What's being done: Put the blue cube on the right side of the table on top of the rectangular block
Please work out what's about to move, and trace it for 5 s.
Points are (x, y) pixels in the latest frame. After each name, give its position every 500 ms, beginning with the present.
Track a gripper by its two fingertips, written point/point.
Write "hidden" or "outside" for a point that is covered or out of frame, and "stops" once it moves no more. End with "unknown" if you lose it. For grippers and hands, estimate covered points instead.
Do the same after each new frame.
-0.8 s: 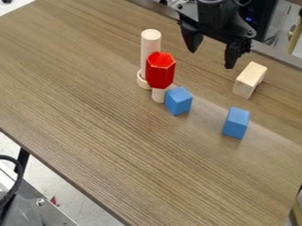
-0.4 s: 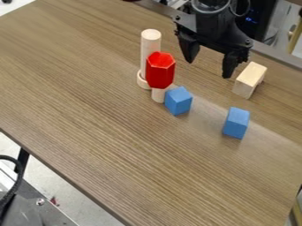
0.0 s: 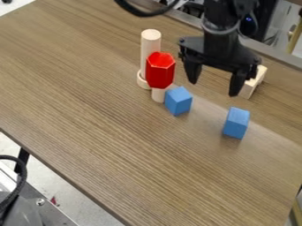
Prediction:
blue cube: (236, 123) (236, 123) (236, 123) (236, 124) (234, 126) (260, 83) (262, 70) (257, 63) (254, 61) (253, 63) (252, 65)
black robot gripper: (193, 84)/(232, 96) (202, 105)/(242, 119) (213, 114)/(252, 129) (218, 121)/(249, 135) (220, 125)/(245, 137) (245, 84)/(273, 94) (248, 71)/(273, 82) (245, 64)/(268, 74) (242, 62)/(265, 73) (240, 64)/(263, 75) (233, 67)/(264, 79)

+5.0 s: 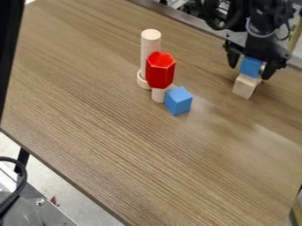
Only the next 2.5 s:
black robot gripper: (233, 67)/(264, 79) (239, 66)/(268, 75) (240, 64)/(265, 72) (236, 66)/(265, 75) (230, 67)/(263, 78) (229, 68)/(263, 78)

